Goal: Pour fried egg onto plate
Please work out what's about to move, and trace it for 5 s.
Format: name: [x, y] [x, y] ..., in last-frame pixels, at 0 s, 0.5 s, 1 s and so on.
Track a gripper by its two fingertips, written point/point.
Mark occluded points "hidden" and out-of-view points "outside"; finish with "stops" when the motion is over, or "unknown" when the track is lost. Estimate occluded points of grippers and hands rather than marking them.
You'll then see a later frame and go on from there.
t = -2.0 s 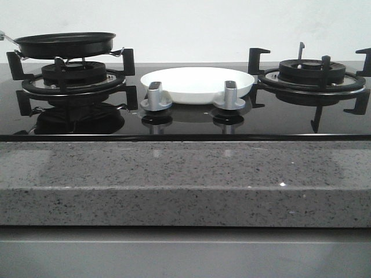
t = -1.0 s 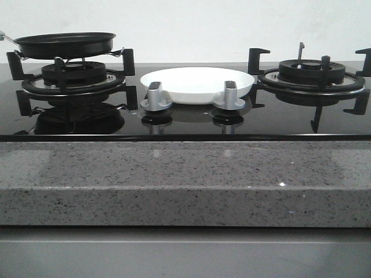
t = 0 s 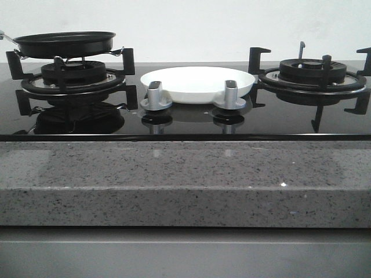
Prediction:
white plate: [197, 85] [197, 85] [197, 85] [197, 85] [197, 85] [197, 85] [197, 85] [197, 85] [193, 83] [195, 40] [193, 49]
robot's right gripper: outside outside outside outside outside [283, 40]/[307, 39] [242, 69]/[261, 69] [234, 84]/[251, 85] [239, 79]/[241, 79] [243, 32]/[244, 32] [255, 36]/[256, 36]

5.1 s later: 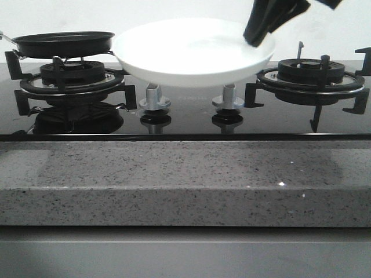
white plate: [193, 52] [191, 67] stops
small black frying pan: [64, 45] [64, 45] [64, 45] [64, 45] [64, 45] [64, 45] [64, 45] [65, 43] [73, 27] [100, 2] [138, 1]
robot's right gripper: [252, 47]/[254, 47] [252, 60]/[254, 61] stops

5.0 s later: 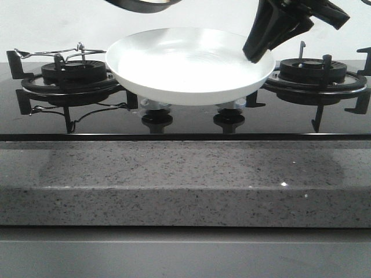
small black frying pan: [139, 1] [148, 6] [152, 6] [163, 2] hidden hidden [61, 36] [61, 40] [64, 43] [67, 45] [67, 45]
fried egg: [154, 0] [145, 8] [156, 10] [177, 47] [185, 72] stops

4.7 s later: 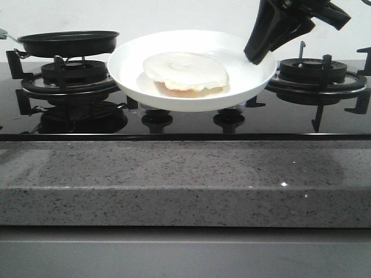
white plate: [192, 71] [192, 71] [192, 71] [192, 71] [192, 71] [192, 71] [191, 63] [186, 22] [190, 47] [194, 73] [196, 85]
fried egg: [185, 72] [185, 72] [185, 72] [185, 72] [185, 72] [185, 72] [185, 64] [179, 23] [183, 47] [187, 73] [189, 85]
robot's right gripper: [253, 60]/[254, 61] [253, 60]/[254, 61] [253, 60]/[254, 61] [253, 60]/[254, 61] [253, 60]/[254, 61] [253, 60]/[254, 61] [253, 60]/[254, 61] [245, 24]/[247, 24] [231, 63]/[233, 64] [243, 79]/[245, 80] [254, 71]/[262, 72]

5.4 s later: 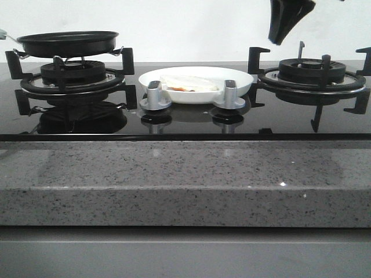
robot's right gripper: [277, 43]/[277, 43] outside outside outside outside stops

